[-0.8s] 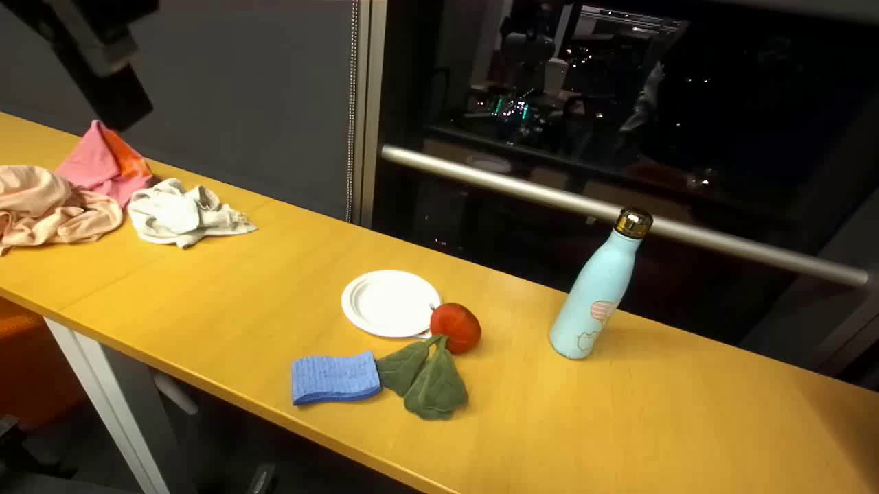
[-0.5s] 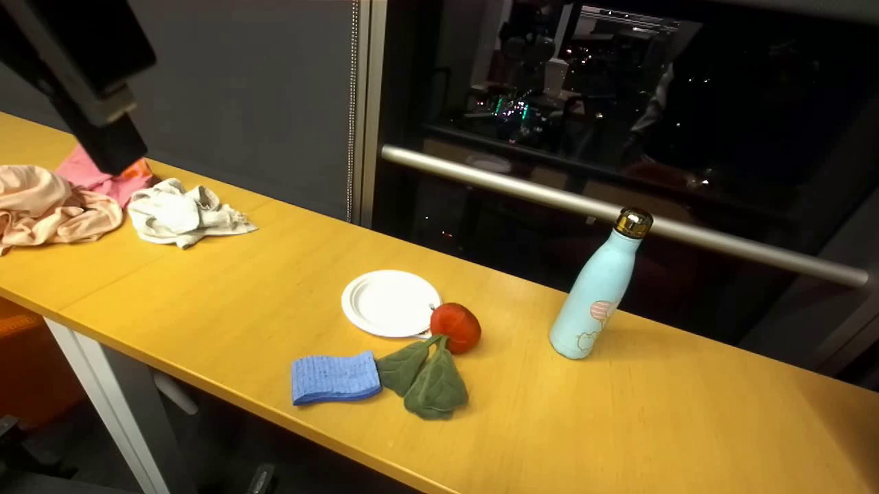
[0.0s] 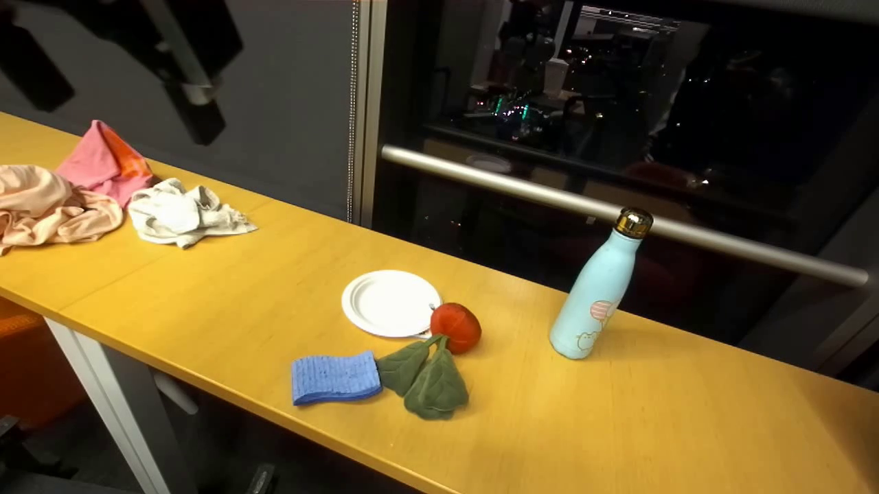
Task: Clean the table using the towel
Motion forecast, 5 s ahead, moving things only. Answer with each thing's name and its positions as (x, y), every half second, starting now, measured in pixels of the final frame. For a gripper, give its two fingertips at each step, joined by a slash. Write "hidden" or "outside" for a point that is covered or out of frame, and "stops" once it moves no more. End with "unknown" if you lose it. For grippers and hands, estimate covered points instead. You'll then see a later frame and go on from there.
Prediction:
white towel: (185, 214) (185, 214) (185, 214) (185, 214) (185, 214) (185, 214) (185, 214) (187, 215) (197, 216) (218, 217) (262, 222)
gripper: (219, 135)/(78, 106) (258, 151)/(158, 131) (205, 114)/(115, 88) (242, 194)/(177, 179) (270, 224)/(217, 225) (258, 210)/(211, 215) (232, 197)/(184, 202) (208, 210)/(168, 214) (202, 207)/(190, 208) (233, 222)/(232, 222) (274, 226)/(273, 226)

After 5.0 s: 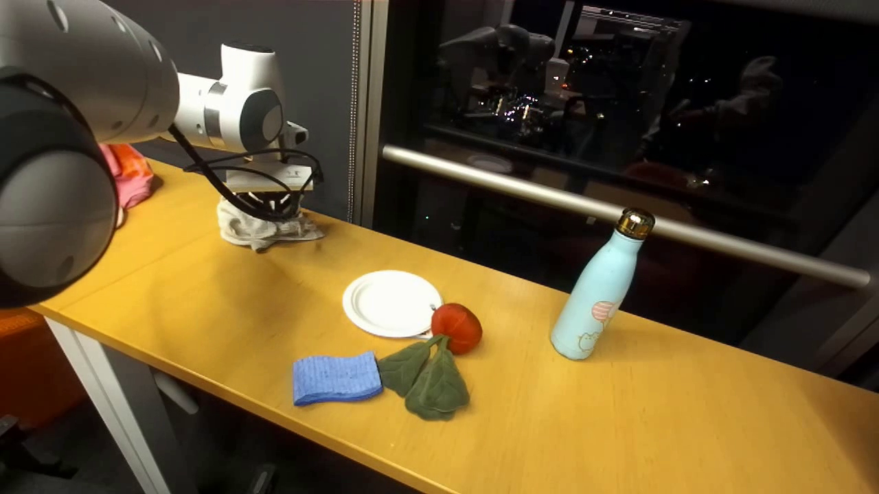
white towel: (262, 222) (298, 229) (271, 235) (235, 247) (259, 261) (286, 272) (310, 268) (299, 253) (266, 228) (248, 222) (257, 238)
gripper: (274, 226)/(273, 226) (311, 233)/(310, 233) (283, 239)/(282, 239) (247, 252)/(246, 252) (264, 266)/(262, 266) (302, 277)/(301, 277) (327, 269)/(326, 270) (308, 255)/(307, 255) (273, 231)/(272, 231) (253, 224)/(252, 224) (262, 240)/(261, 240)

